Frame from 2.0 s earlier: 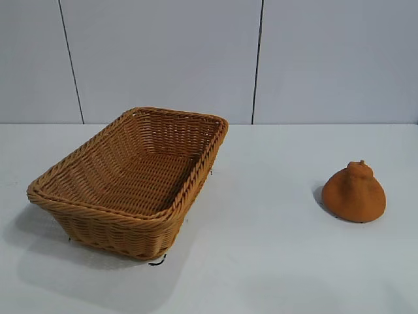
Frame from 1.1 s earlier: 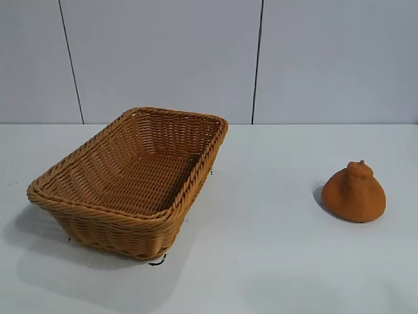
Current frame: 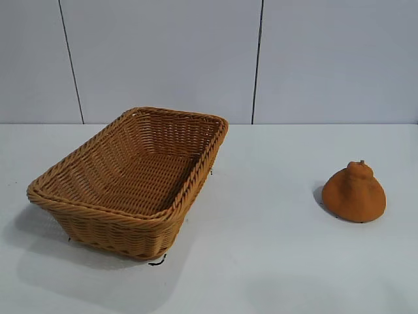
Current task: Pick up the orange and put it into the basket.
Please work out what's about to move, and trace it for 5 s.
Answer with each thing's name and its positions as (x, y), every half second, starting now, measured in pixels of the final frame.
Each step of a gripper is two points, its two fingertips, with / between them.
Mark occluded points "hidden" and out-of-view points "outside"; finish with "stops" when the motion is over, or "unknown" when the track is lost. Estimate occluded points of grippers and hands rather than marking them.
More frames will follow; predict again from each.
brown wicker basket: (131, 183) (131, 183) (131, 183) (131, 183) (131, 183) (131, 183) (131, 183) (131, 183) (131, 182) (135, 180) (159, 143)
left gripper: outside outside outside outside (77, 124)/(0, 166) (98, 139)/(31, 194) (118, 156)/(60, 223) (118, 202)/(65, 265) (110, 221)/(80, 266) (103, 225)/(98, 241) (118, 166)/(112, 180)

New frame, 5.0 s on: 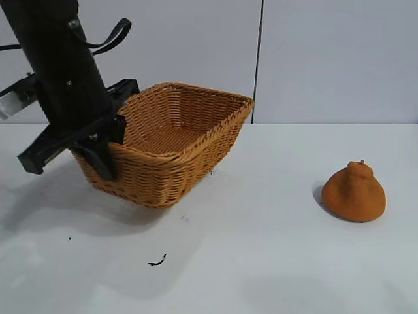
brown wicker basket: (159, 143) (159, 129) (165, 152) (169, 178) (171, 183) (173, 186) stops
left gripper: (118, 166)/(112, 180) (76, 142)/(66, 155) (79, 150)/(62, 152) (90, 173)/(70, 174) (107, 157)/(62, 167) (109, 136)/(46, 151) (52, 94)/(0, 103) (4, 96)/(0, 106) outside outside outside

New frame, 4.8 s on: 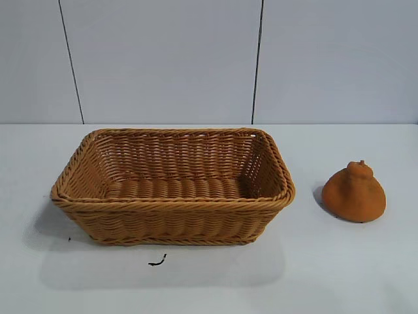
orange with a knobbed top: (354, 193) (354, 193) (354, 193) (354, 193) (354, 193) (354, 193) (354, 193) (354, 193) (359, 174) (350, 121) (313, 92)
right gripper: outside outside outside outside outside (373, 92)/(417, 98) (346, 148)/(401, 155) (337, 188)/(383, 190) (351, 175)/(376, 171) (344, 123)/(365, 116) (307, 94)/(328, 86)

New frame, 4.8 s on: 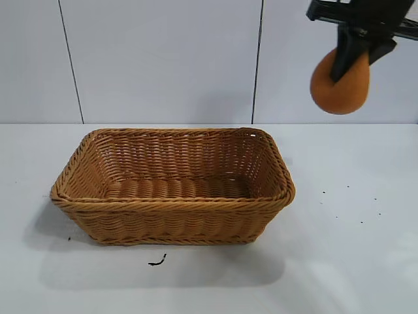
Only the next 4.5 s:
orange with a knobbed top: (340, 80) (254, 119) (174, 157) (176, 174) (176, 183) stops
right gripper: (334, 81)/(357, 73) (249, 122)/(267, 113) (170, 161)/(186, 151) (184, 140)/(217, 131) (209, 84)/(267, 78) (313, 78)/(373, 78) (371, 83)/(417, 88) (394, 93)/(417, 98) outside outside

